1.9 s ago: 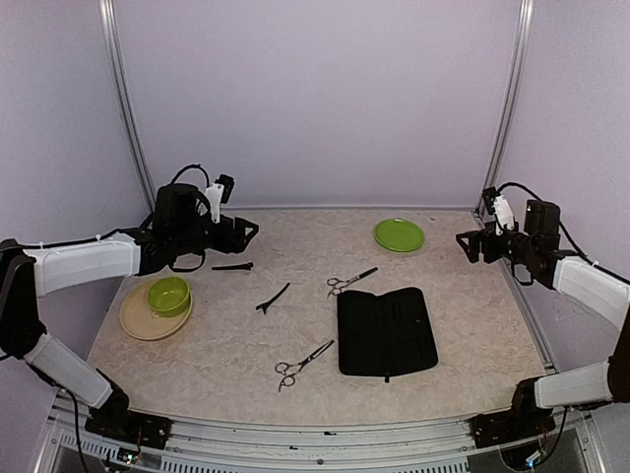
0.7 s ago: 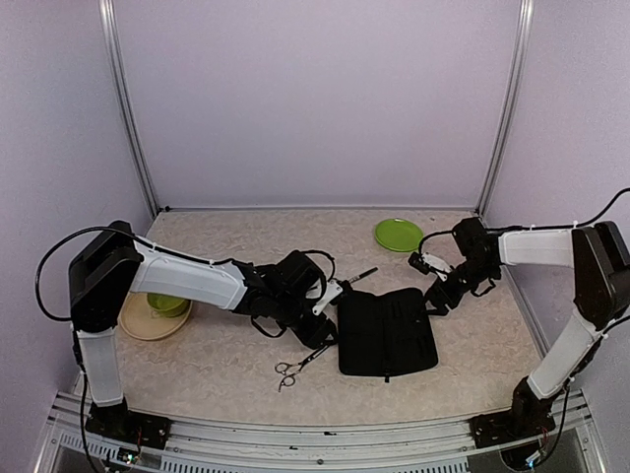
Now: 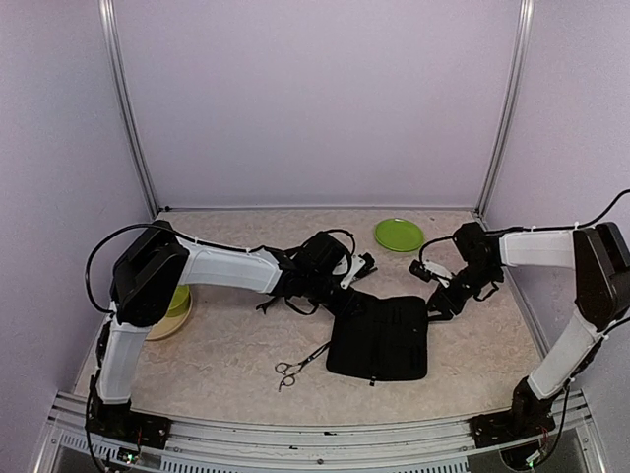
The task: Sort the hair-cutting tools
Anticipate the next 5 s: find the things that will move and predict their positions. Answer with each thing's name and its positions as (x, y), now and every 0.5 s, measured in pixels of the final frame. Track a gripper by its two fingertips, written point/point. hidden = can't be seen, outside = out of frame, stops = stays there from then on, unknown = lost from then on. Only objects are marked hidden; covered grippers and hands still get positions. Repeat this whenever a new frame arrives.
silver thinning shears: (348, 282) (348, 282) (348, 282) (348, 282) (348, 282) (350, 281) (341, 286) (321, 300) (315, 304) stops
robot's left gripper: (353, 303)/(365, 312) (342, 276)/(357, 284) (306, 271)/(321, 277) (331, 281)/(343, 286) (333, 280)/(341, 284) (335, 277)/(343, 282) (323, 285)/(329, 288) (294, 303)/(307, 312) (292, 290)/(299, 294) (292, 305)/(301, 311) (294, 308)/(307, 318)
robot's right gripper: (422, 319)/(428, 310) (424, 305)/(430, 291) (411, 302)/(415, 292) (424, 315)/(425, 313) (428, 318)/(431, 312) (426, 318)/(430, 310) (425, 318)/(430, 310) (423, 318)/(428, 310) stops

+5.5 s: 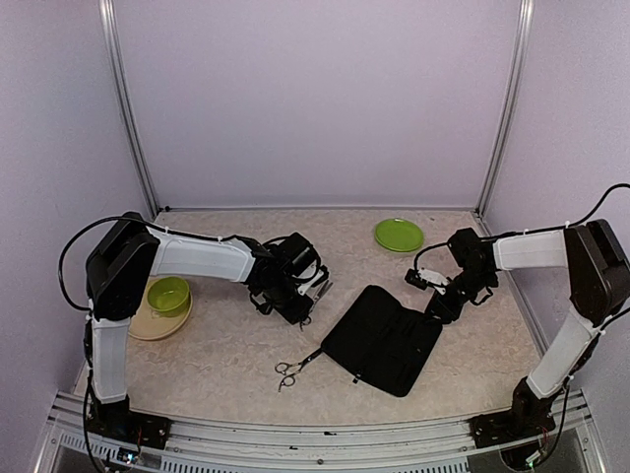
robot's left gripper: (296, 311)/(305, 319) (296, 306)/(305, 314) (286, 288)/(295, 294) (288, 303)/(295, 308) (293, 302)/(293, 303) (294, 274)/(298, 276) (304, 305)/(311, 310) (306, 312)/(312, 317) (305, 311)/(306, 312) (304, 289)/(305, 289) (283, 285)/(296, 293)

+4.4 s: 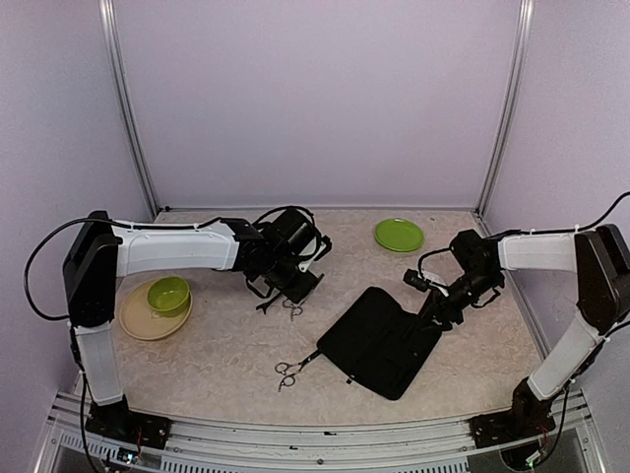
silver thinning shears: (302, 298) (302, 298) (302, 298) (302, 298) (300, 298) (299, 298) (300, 294) (342, 335) (339, 358) (333, 363) (337, 360)
robot's left gripper: (304, 289)/(305, 289) (283, 285)/(296, 293) (294, 291)/(303, 297) (290, 295)/(299, 301) (290, 299)/(295, 303) (297, 301)/(299, 303) (297, 298)/(298, 298) (344, 331)/(344, 331) (331, 361)/(331, 361) stops
robot's right gripper: (416, 332)/(417, 322) (415, 329)/(415, 319) (415, 326)/(416, 316) (415, 327)/(416, 317) (415, 328)/(416, 318) (415, 328)/(416, 318) (415, 325)/(416, 316) (429, 311)/(434, 302) (423, 327)/(426, 318) (418, 332)/(421, 322) (417, 334)/(419, 325)

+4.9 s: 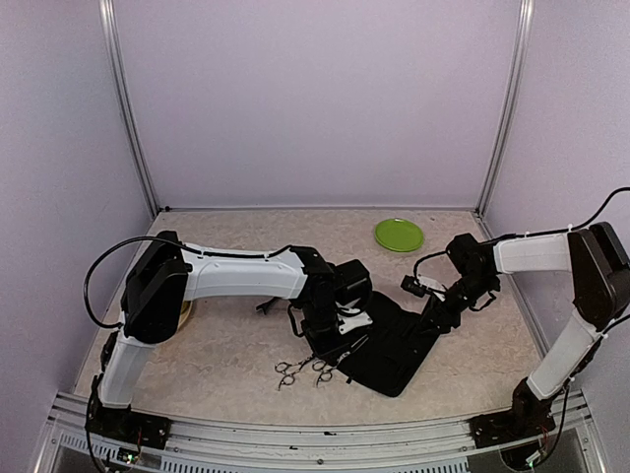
silver thinning shears: (338, 361) (335, 357) (344, 353) (341, 355) (335, 359) (335, 359) (336, 356) (345, 348) (351, 343) (351, 338) (350, 335)
silver pointed scissors: (300, 365) (302, 362) (306, 358) (307, 357) (307, 357) (307, 357) (307, 357) (307, 357) (307, 356) (307, 347) (307, 343)
robot's left gripper: (332, 362)/(332, 362) (332, 357)/(332, 357) (343, 353)/(343, 353) (351, 346)/(351, 347) (339, 329)/(350, 343) (337, 335)/(348, 350) (342, 350)/(348, 357) (353, 344)/(355, 347) (358, 339)/(361, 342) (354, 330)/(368, 340) (323, 325)/(332, 332)
robot's right gripper: (417, 334)/(419, 325) (417, 323)/(421, 311) (418, 325)/(423, 314) (409, 335)/(413, 325) (409, 336)/(412, 326) (409, 336)/(412, 326) (409, 336)/(412, 326) (409, 337)/(412, 327) (409, 338)/(412, 328) (406, 339)/(408, 329) (407, 341)/(408, 331)

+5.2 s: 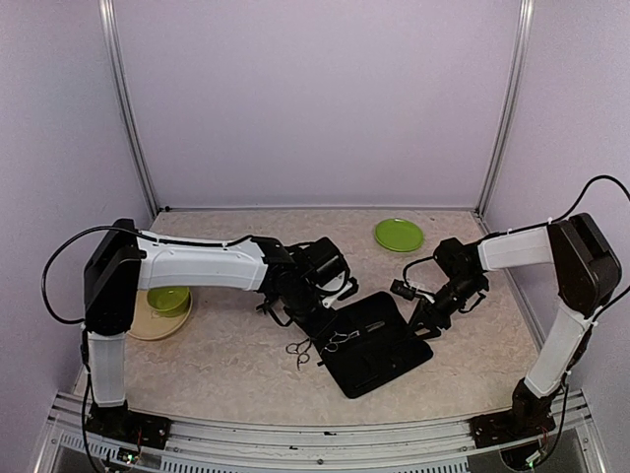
silver thinning shears: (350, 335) (350, 335) (358, 333) (364, 329) stops
silver pointed scissors: (307, 343) (307, 343) (307, 343) (307, 343) (307, 343) (307, 343) (308, 344) (311, 347) (307, 348) (279, 351) (285, 358)
robot's left gripper: (323, 330)/(331, 337) (324, 343)/(331, 349) (340, 343)/(341, 343) (348, 340)/(349, 340) (320, 329)/(333, 338) (291, 331)/(303, 338) (297, 335)/(307, 341) (305, 334)/(316, 340) (301, 345)/(309, 350) (277, 350)/(279, 351) (304, 360)/(320, 363)
robot's right gripper: (407, 341)/(408, 332) (406, 341)/(408, 332) (405, 343)/(406, 334) (405, 344)/(406, 334) (405, 344)/(406, 334) (409, 336)/(410, 324) (409, 334)/(412, 322) (408, 329)/(410, 317) (409, 329)/(411, 317) (408, 328)/(410, 316) (393, 312)/(394, 299)

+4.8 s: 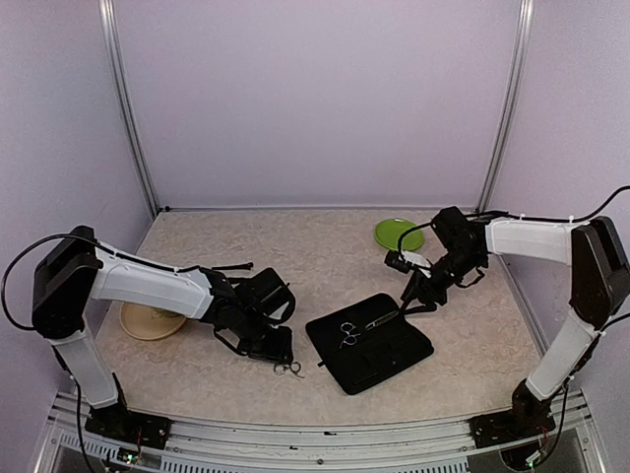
silver pointed scissors: (280, 358) (299, 360) (302, 361) (301, 361) (301, 361) (296, 361) (288, 360) stops
robot's left gripper: (279, 358)/(292, 361) (275, 308)/(292, 308) (239, 256)/(256, 253) (237, 264)/(254, 262) (236, 265)/(253, 264) (236, 266)/(253, 264) (236, 266)/(253, 265) (232, 262)/(249, 260) (231, 270)/(248, 270) (230, 276)/(247, 276) (231, 278)/(247, 278)
robot's right gripper: (401, 312)/(403, 300) (361, 330)/(360, 318) (317, 377)/(316, 364) (310, 374)/(310, 363) (304, 376)/(304, 366) (296, 373)/(296, 365) (295, 365)/(295, 363) (298, 342)/(298, 341) (303, 347)/(303, 342) (304, 350)/(304, 343) (304, 355)/(303, 349)

